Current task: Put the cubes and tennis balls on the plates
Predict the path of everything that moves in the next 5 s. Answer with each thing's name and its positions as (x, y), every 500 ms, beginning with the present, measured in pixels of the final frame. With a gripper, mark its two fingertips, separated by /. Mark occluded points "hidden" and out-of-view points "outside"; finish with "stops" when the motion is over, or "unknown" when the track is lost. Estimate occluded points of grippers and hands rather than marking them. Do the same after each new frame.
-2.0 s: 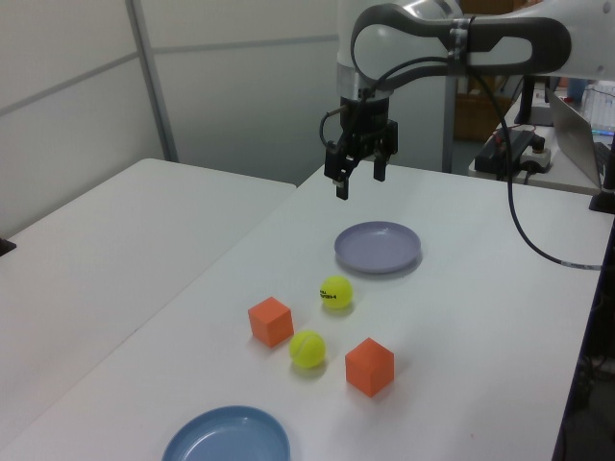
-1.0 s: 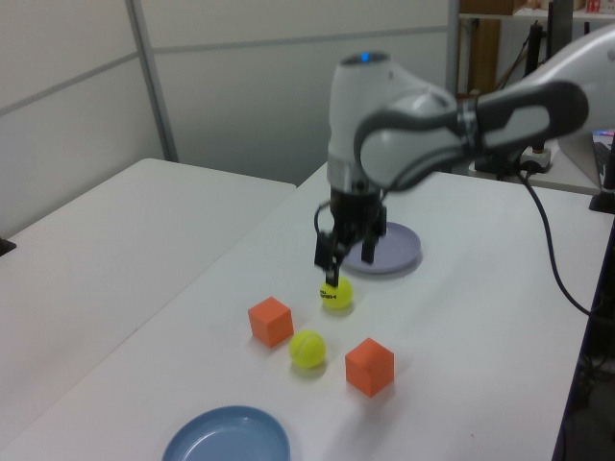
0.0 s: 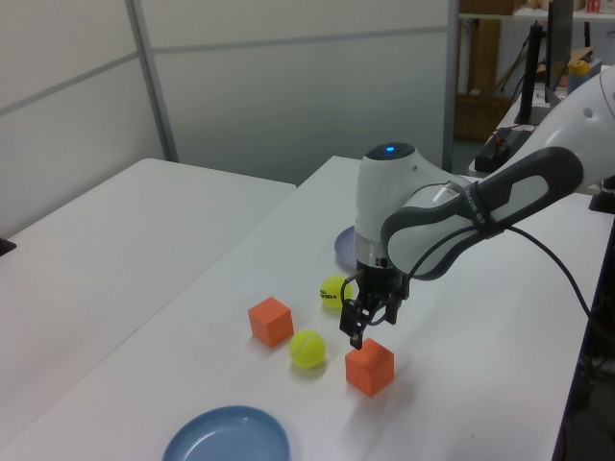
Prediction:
orange cube: (370, 367) (370, 367) (370, 367) (370, 367) (372, 368) (372, 368) (372, 368) (338, 335) (292, 372) (263, 416) (253, 433)
gripper: (391, 323)/(359, 346) (392, 332)/(360, 355) (392, 341)/(361, 365) (390, 352)/(359, 377) (388, 352)/(357, 377) (385, 349)/(353, 373) (384, 356)/(357, 378) (350, 329)/(330, 346) (299, 350)/(277, 370) (272, 400)/(249, 424) (260, 417)/(235, 442)

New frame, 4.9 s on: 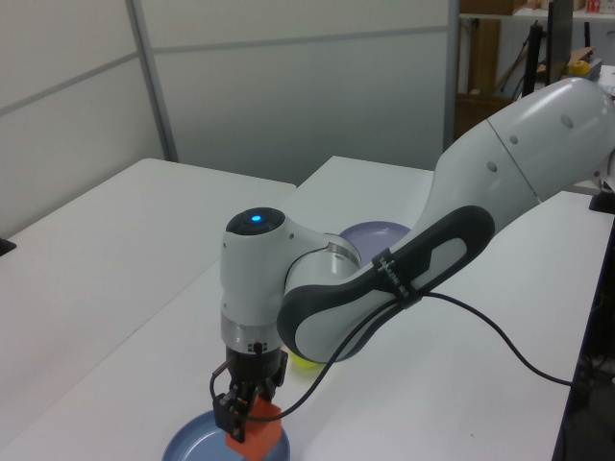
orange cube: (254, 429) (253, 445) stops
orange cube: (271, 322) (271, 322) (271, 322) (271, 322) (271, 322) (271, 322) (271, 322) (272, 322) (273, 322) (248, 324) (231, 350)
gripper: (264, 413)/(239, 438) (262, 431)/(237, 457) (256, 412)/(212, 444) (246, 346)/(201, 365) (280, 287)/(244, 306) (292, 284)/(258, 304) (300, 302)/(267, 322) (298, 306)/(266, 326) (292, 311)/(260, 331) (280, 311)/(258, 324) (242, 339)/(216, 358)

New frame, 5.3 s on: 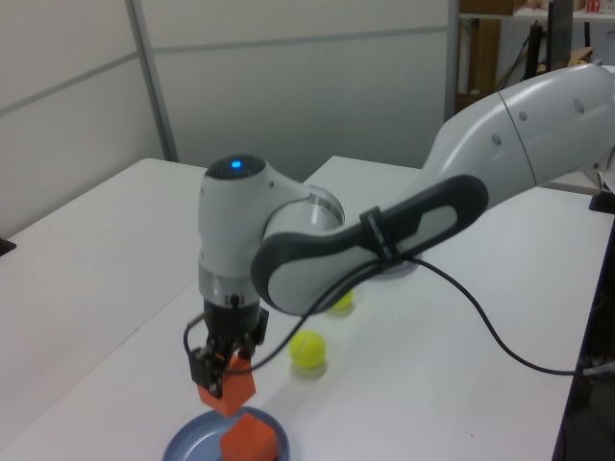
orange cube: (227, 384) (245, 415) stops
yellow tennis ball: (307, 349) (307, 349) (307, 349) (307, 349) (307, 349) (307, 349) (309, 348) (307, 337) (330, 264) (366, 234) (375, 242)
gripper: (243, 371)/(216, 393) (260, 401)/(234, 426) (265, 386)/(229, 422) (293, 279)/(252, 299) (324, 296)/(287, 316) (331, 316)/(296, 337) (334, 333)/(300, 355) (321, 340)/(297, 355) (333, 256)/(307, 265) (390, 227)/(366, 234) (390, 242)/(365, 248)

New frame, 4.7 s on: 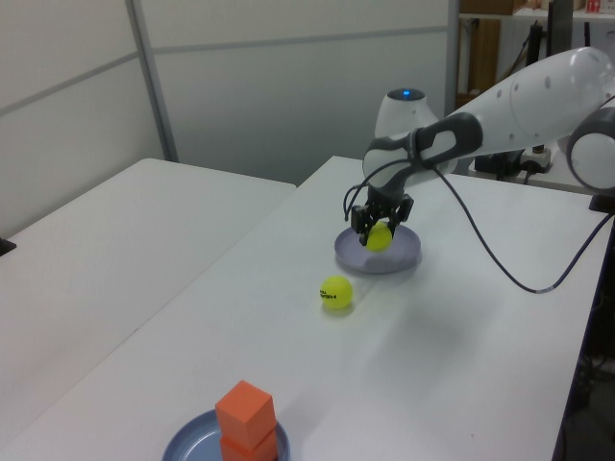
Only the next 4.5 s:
yellow tennis ball: (378, 237) (373, 245) (369, 255) stops
yellow tennis ball: (336, 292) (336, 292) (336, 292) (336, 292) (337, 291) (336, 288) (330, 266) (375, 219) (381, 235) (381, 238)
gripper: (392, 236)/(368, 243) (391, 236)/(361, 245) (349, 250)/(316, 262) (352, 282)/(319, 296) (361, 277)/(329, 291) (354, 285)/(331, 296) (345, 267)/(322, 275) (390, 220)/(366, 225) (399, 223)/(370, 229) (381, 202)/(346, 210)

